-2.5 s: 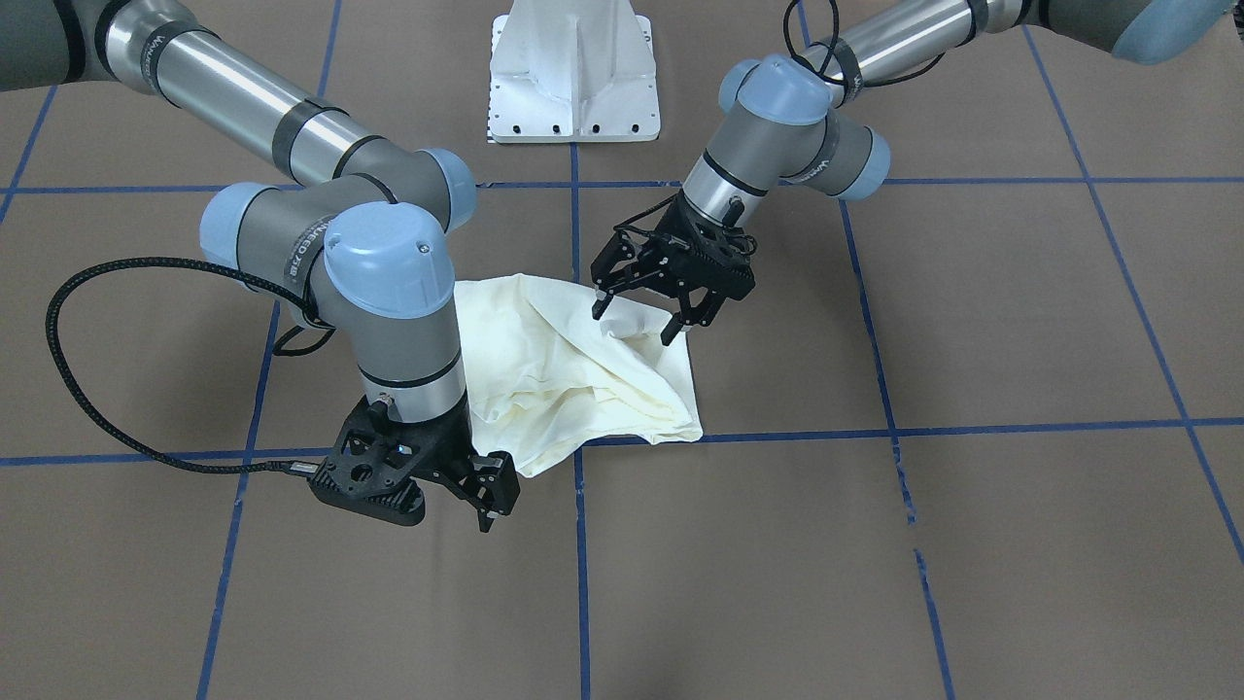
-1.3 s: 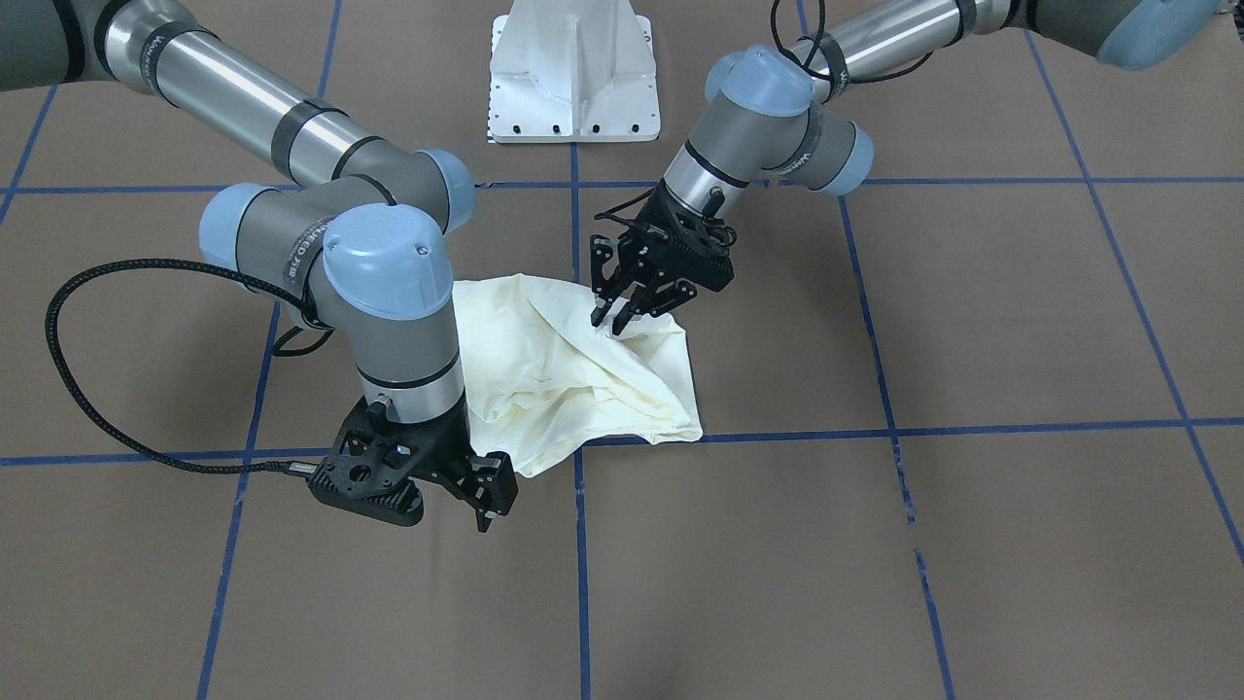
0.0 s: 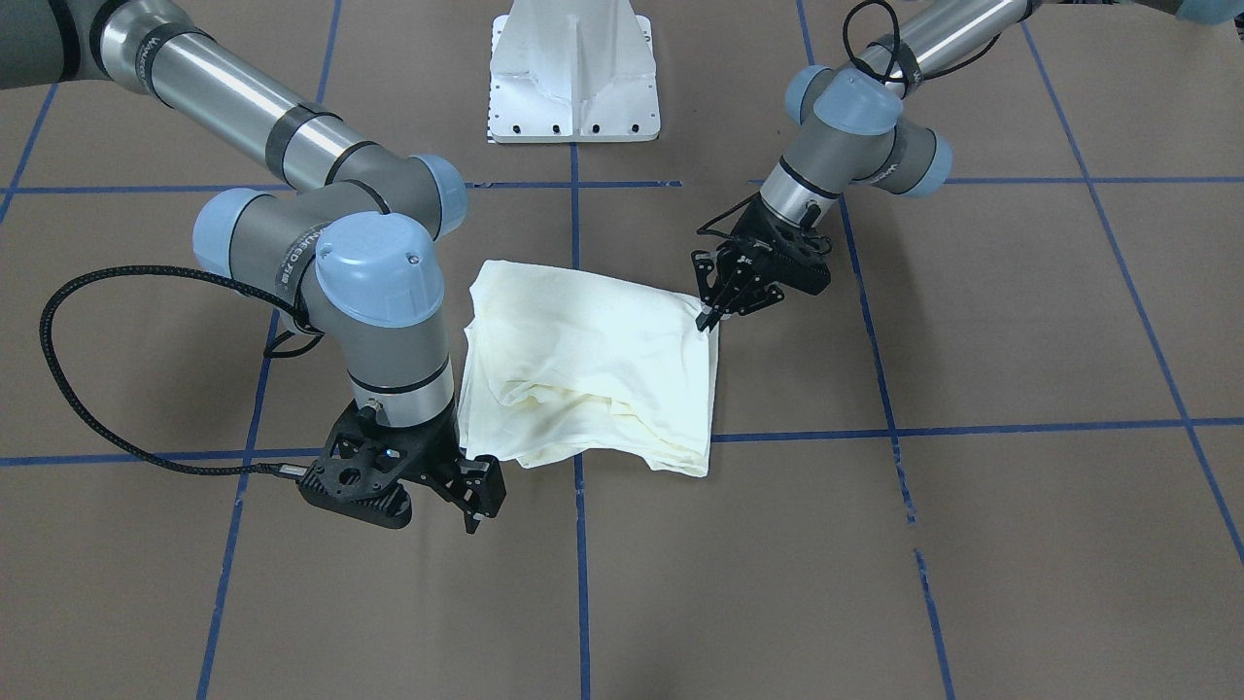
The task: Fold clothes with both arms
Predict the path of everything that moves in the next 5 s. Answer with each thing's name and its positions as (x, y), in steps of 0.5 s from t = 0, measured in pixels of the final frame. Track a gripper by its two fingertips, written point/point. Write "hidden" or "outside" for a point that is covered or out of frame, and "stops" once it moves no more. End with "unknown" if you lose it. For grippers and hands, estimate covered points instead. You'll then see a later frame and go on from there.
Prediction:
cream shirt: (587, 367) (598, 364) (609, 360) stops
robot's left gripper: (709, 329)/(707, 328) (722, 333)/(720, 333) (725, 336)/(723, 336) (744, 341)/(710, 330) (718, 325)/(659, 306) (720, 319)/(662, 306) (717, 311)/(661, 299) (728, 316)/(669, 301) (791, 286)/(718, 270) (978, 270)/(887, 252) outside/(1161, 226)
robot's right gripper: (472, 526)/(393, 503) (471, 528)/(393, 508) (472, 527)/(394, 507) (475, 520)/(397, 501) (468, 511)/(391, 493) (465, 511)/(388, 493) (464, 511)/(387, 493) (463, 505)/(386, 488) (342, 465)/(254, 463) (77, 412)/outside outside

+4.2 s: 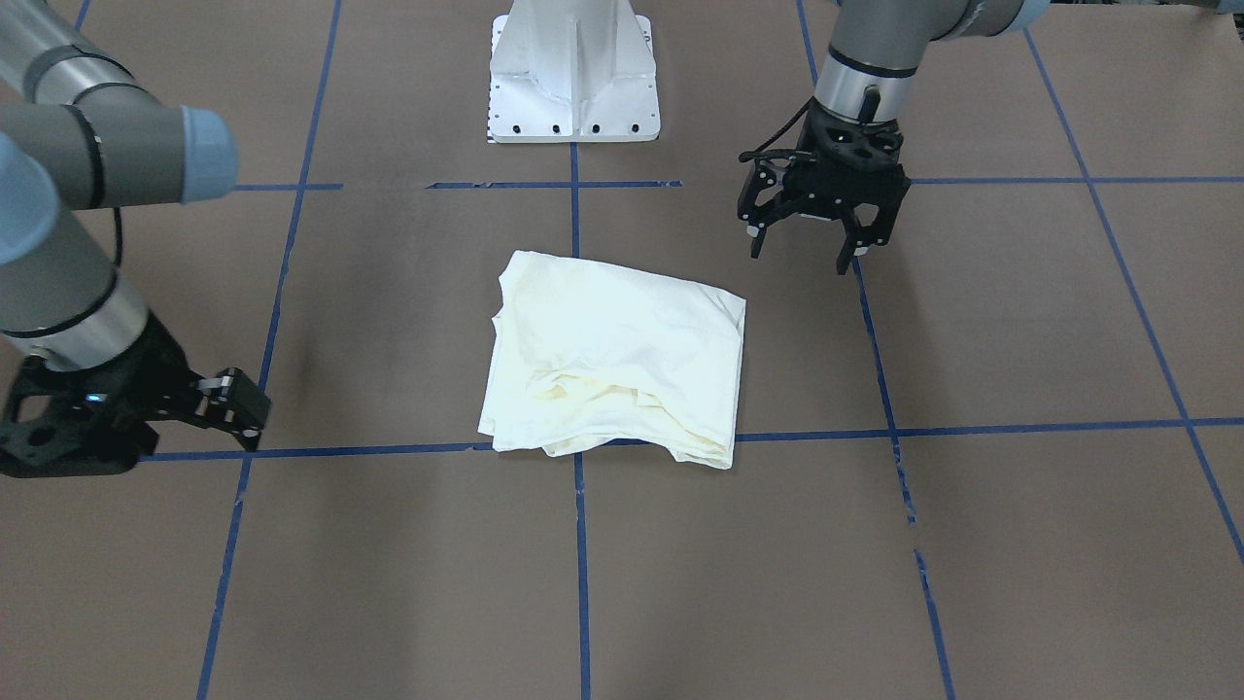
robot's left gripper: (838, 272)/(759, 257) (1090, 269)/(990, 250) outside/(1217, 219) outside outside outside outside stops
robot's right gripper: (259, 446)/(164, 450) outside outside outside outside outside outside stops

